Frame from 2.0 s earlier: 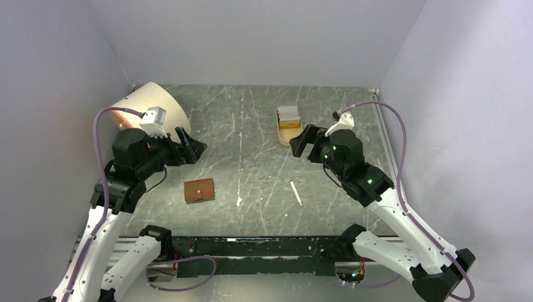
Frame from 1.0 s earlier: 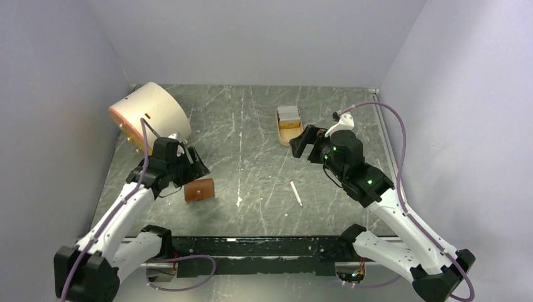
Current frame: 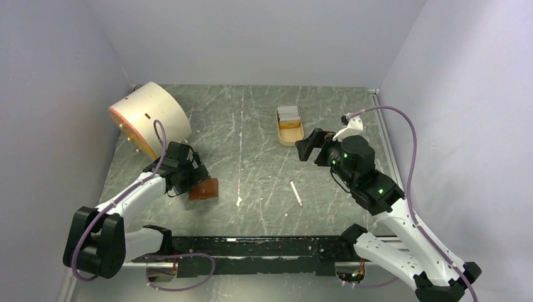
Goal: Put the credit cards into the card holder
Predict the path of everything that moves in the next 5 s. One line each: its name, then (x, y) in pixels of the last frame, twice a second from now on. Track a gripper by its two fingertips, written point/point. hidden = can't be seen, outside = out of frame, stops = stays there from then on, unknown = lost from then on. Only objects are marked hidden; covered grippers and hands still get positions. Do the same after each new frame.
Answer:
brown leather card holder: (203, 189) (224, 191) (225, 188) (232, 189) (244, 189) (244, 189) (244, 189) (244, 189) (245, 189) (241, 187) (240, 186)
robot's left gripper: (192, 188)/(210, 177) (230, 198)/(244, 189) (214, 182)/(233, 173) (218, 189)/(232, 184) (239, 198)/(249, 194) (212, 166)/(231, 160) (182, 163)/(203, 156) (175, 165)/(195, 156) (175, 166)/(196, 158) (199, 177)/(217, 170) (223, 180)/(234, 176)
robot's right gripper: (298, 142)/(321, 144) (297, 143)/(321, 145) (294, 146)/(318, 149) (292, 148)/(314, 152) (283, 159)/(300, 164) (268, 177)/(275, 178) (244, 177)/(250, 177) (243, 185)/(248, 184) (247, 182)/(247, 182) (245, 182)/(245, 182) (243, 181)/(243, 181)

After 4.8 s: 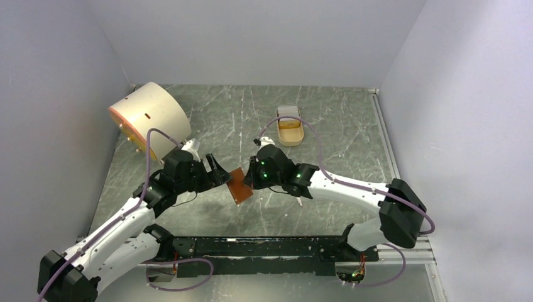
brown leather card holder: (240, 186) (241, 186) (244, 192) (247, 198) (245, 199) (242, 199) (244, 199) stops
robot's left gripper: (217, 182)/(231, 176) (233, 176)/(234, 176) (235, 179)/(236, 179) (228, 190)/(239, 186) (226, 190)/(238, 184) (226, 194)/(238, 187) (227, 196)/(238, 191) (225, 199)/(236, 193) (225, 200)/(237, 194) (227, 200)/(239, 194) (233, 197)/(241, 193)
robot's right gripper: (244, 181)/(244, 181) (246, 180)/(246, 180) (256, 179)/(256, 179) (257, 195)/(257, 195) (250, 190)/(250, 190) (246, 188)/(246, 188) (246, 186)/(246, 186) (266, 183)/(266, 183) (273, 185)/(273, 185) (278, 189)/(278, 189) (280, 192)/(280, 192)

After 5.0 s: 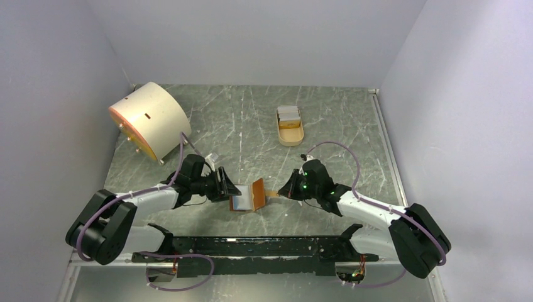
robot's left gripper: (233, 196)/(240, 193) (236, 192)/(236, 191) (234, 194)/(234, 194) (235, 194)/(235, 194) (234, 195)/(234, 195) (233, 196)/(233, 196) (230, 198)/(234, 196) (232, 197)/(233, 197) (234, 186)/(234, 185) (233, 190)/(233, 189) (235, 193)/(236, 192)
robot's right gripper: (280, 192)/(280, 192) (277, 187)/(282, 188) (249, 188)/(258, 188) (237, 201)/(250, 201) (237, 202)/(248, 202) (247, 201)/(259, 201) (261, 201)/(273, 201) (265, 201)/(276, 200) (240, 190)/(251, 189) (243, 194)/(254, 193) (257, 196)/(267, 195)

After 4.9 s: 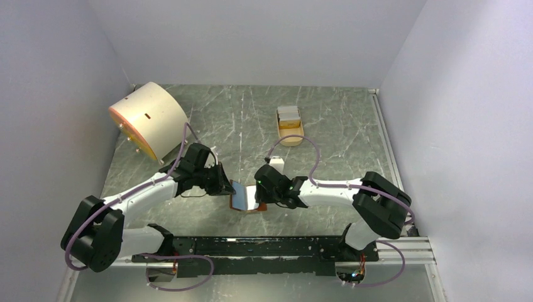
robot's right gripper: (257, 196)/(267, 195) (266, 199)/(275, 198) (261, 170)/(272, 170) (281, 129)/(295, 124) (287, 126)/(295, 112) (289, 125)/(293, 110) (291, 124)/(293, 109) (290, 129)/(292, 114) (291, 125)/(292, 113) (291, 123)/(292, 115) (292, 120)/(293, 114)

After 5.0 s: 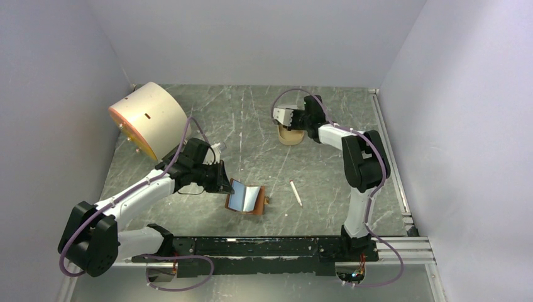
brown leather card holder: (246, 198) (246, 198) (249, 193) (254, 187) (255, 190) (253, 193) stops
orange credit card: hidden (285, 122) (281, 114) (268, 128) (254, 163) (251, 184) (254, 189) (255, 190) (255, 192) stops
robot's left gripper: (234, 192)/(234, 192) (234, 192)/(234, 192) (235, 189)/(235, 189) (242, 179)/(243, 179) (241, 188)/(241, 187) (238, 191)/(240, 190) (233, 195)/(235, 194) stops
robot's right gripper: (292, 119)/(293, 114) (291, 118)/(291, 118) (290, 115)/(290, 115) (268, 121)/(268, 121) (255, 173)/(255, 173) (254, 187)/(254, 187) (254, 191)/(254, 191) (258, 190)/(258, 190) (257, 194)/(257, 194) stops

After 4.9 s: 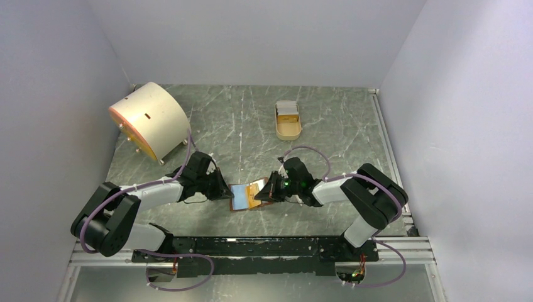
orange credit card: (253, 195) (251, 194) (252, 195) (251, 197) (250, 198) (249, 199) (247, 200) (246, 201) (247, 203) (249, 206) (249, 207)
robot's right gripper: (256, 198)/(256, 198) (255, 196)/(255, 196) (253, 194)/(257, 196) (255, 193)/(260, 194) (250, 197)/(254, 198) (248, 196)/(256, 197) (245, 196)/(251, 197) (247, 198)/(253, 199) (252, 194)/(256, 194) (249, 199)/(253, 199) (249, 199)/(252, 199)

